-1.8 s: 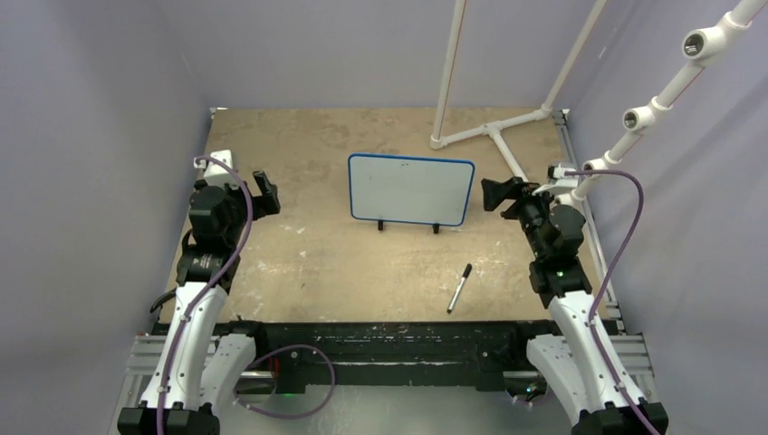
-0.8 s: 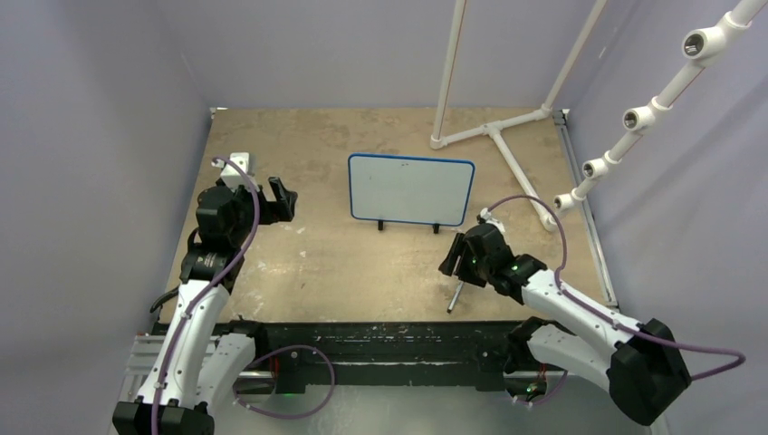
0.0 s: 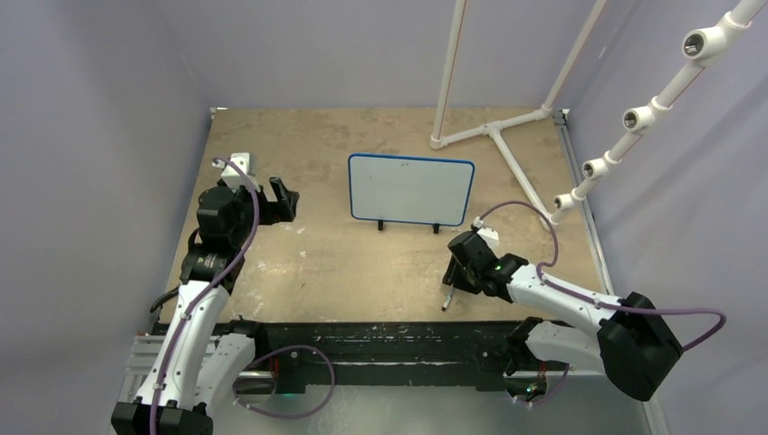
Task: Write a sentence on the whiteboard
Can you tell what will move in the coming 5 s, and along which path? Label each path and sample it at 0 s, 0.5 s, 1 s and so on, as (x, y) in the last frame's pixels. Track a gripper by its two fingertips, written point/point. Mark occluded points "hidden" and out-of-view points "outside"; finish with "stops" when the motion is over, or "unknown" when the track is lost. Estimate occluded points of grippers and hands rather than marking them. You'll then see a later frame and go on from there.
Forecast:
white marker: (454, 287) (430, 273) (408, 261) (397, 260) (393, 261) (391, 264) (391, 263) (394, 257) (396, 251) (390, 249) (387, 244)
black marker cap: hidden hidden (404, 237) (390, 237) (384, 239) (381, 243) (380, 242) (378, 237) (375, 232) (369, 232) (364, 227)
robot's left gripper: (264, 193)/(297, 193) (283, 207)/(311, 206) (351, 242)/(371, 244) (372, 237)/(384, 236) (374, 230)/(385, 230) (378, 233)/(389, 232) (386, 234)/(388, 233) (381, 219)/(382, 218) (378, 218)/(378, 217) (372, 218)/(372, 217) (366, 213)/(366, 212)
robot's right gripper: (444, 278)/(457, 282) (437, 279)/(437, 280) (405, 251)/(405, 251) (392, 254)/(392, 254) (389, 256)/(389, 256) (387, 259)/(387, 259) (387, 259)/(387, 259) (383, 255)/(396, 240) (393, 254)/(397, 242) (391, 254)/(393, 247) (387, 253)/(389, 249)

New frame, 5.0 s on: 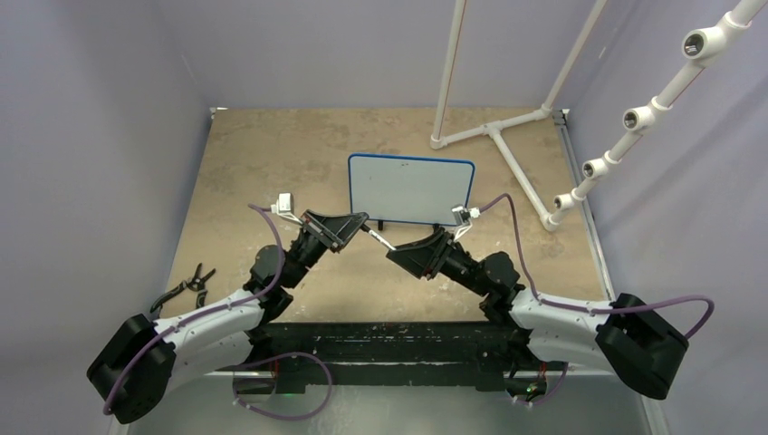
white marker: (386, 244) (384, 242) (381, 241) (381, 242) (389, 236) (404, 218) (411, 214) (416, 215) stops
black marker cap: (364, 227) (361, 226) (358, 226) (347, 221) (326, 208) (328, 218) hidden hidden (324, 256) (324, 256) hidden
robot's left gripper: (366, 213)/(366, 213) (363, 213)/(363, 212) (360, 211)/(360, 210) (357, 216)/(357, 216) (318, 191)/(319, 190) (324, 202)/(328, 201) (325, 242)/(328, 242) (320, 247)/(326, 247) (309, 235)/(333, 234) (353, 232)/(374, 236) (374, 233)/(390, 236)
robot's right gripper: (387, 253)/(389, 249) (379, 244)/(380, 242) (377, 241)/(377, 240) (379, 245)/(379, 245) (389, 244)/(389, 244) (406, 224)/(406, 224) (413, 218)/(414, 218) (415, 218)/(416, 218) stops

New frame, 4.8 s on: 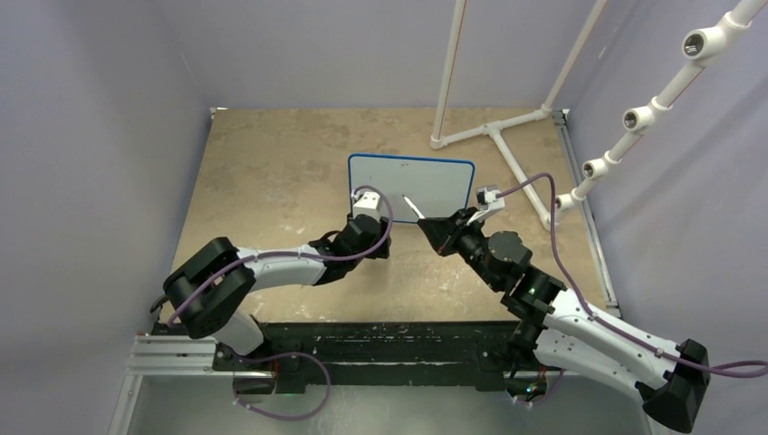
white marker: (421, 216) (420, 216) (420, 216) (425, 215) (430, 214) (438, 214) (443, 216) (442, 217) (439, 221) (421, 222) (406, 225)
blue-framed whiteboard: (410, 190) (410, 190) (410, 190) (411, 196) (412, 202) (419, 217) (424, 225) stops
robot's left gripper: (372, 236)/(389, 239) (375, 232)/(385, 233) (378, 226)/(386, 227) (380, 224)/(383, 225) (383, 233)/(386, 233) (392, 256)/(395, 257) (394, 269)/(412, 272) (384, 261)/(405, 270) (355, 190)/(376, 199) (349, 191)/(365, 203) (362, 201)/(368, 208)
robot's right gripper: (421, 219)/(422, 219) (420, 219)/(421, 219) (420, 218)/(421, 218) (420, 218)/(421, 218) (427, 220)/(428, 220) (439, 220)/(440, 219) (442, 221)/(442, 221) (441, 222)/(442, 221) (439, 225)/(440, 225) (421, 228)/(422, 227) (407, 230)/(408, 230)

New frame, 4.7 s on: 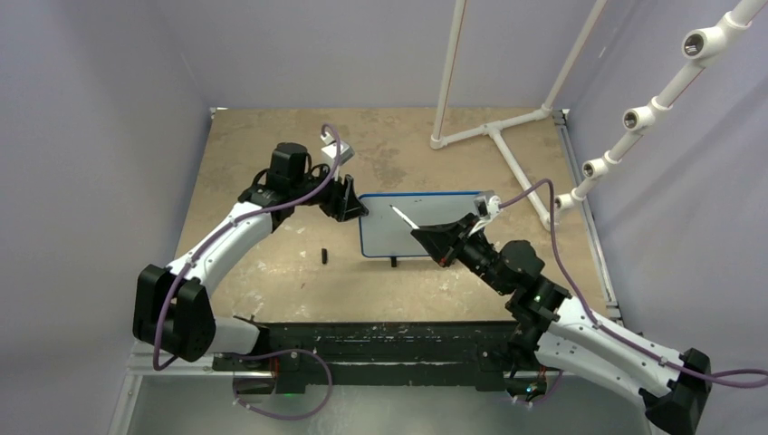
white marker: (412, 224) (401, 226) (392, 224) (391, 222) (391, 222) (388, 224) (389, 225) stops
robot's right gripper: (414, 229)/(415, 228) (401, 230)/(402, 229) (392, 226)/(393, 225) (390, 225)/(391, 225) (391, 223)/(392, 223) (388, 225)/(389, 225) (388, 226)/(390, 226) (392, 228)/(393, 228) (390, 232)/(391, 231) (387, 234)/(388, 233) (395, 228)/(396, 227)

